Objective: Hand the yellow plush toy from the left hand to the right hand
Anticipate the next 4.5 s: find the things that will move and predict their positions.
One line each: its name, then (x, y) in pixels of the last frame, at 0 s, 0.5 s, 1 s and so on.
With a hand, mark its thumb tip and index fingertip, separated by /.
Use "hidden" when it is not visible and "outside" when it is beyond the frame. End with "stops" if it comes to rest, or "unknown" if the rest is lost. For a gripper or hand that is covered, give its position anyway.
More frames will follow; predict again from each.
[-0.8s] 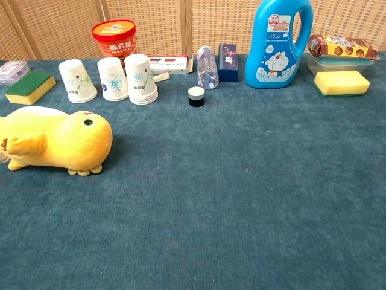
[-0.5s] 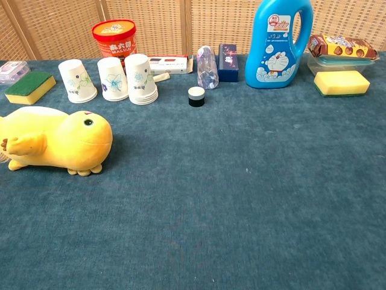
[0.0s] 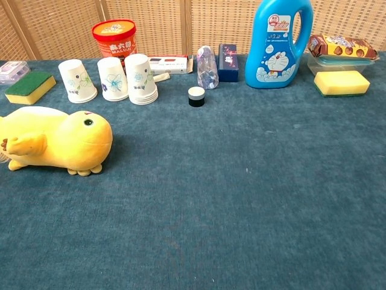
yellow plush toy: (57, 140) (58, 140) (61, 137) (73, 118) (137, 97) (209, 108) (255, 113) (270, 112) (272, 111) (288, 109)
left robot hand: outside outside (25, 159)/(51, 106) (37, 142)/(62, 84) (106, 131)/(119, 65) (173, 142)/(184, 78) (214, 147)/(225, 82) (223, 145)/(236, 82) (221, 147)/(229, 85) (159, 137)/(191, 63)
right robot hand: outside outside outside outside (348, 123)/(310, 33) (323, 130)/(285, 40) (296, 138)/(259, 48) (283, 136)/(252, 70) (278, 129)/(254, 88) (291, 120)/(271, 84)

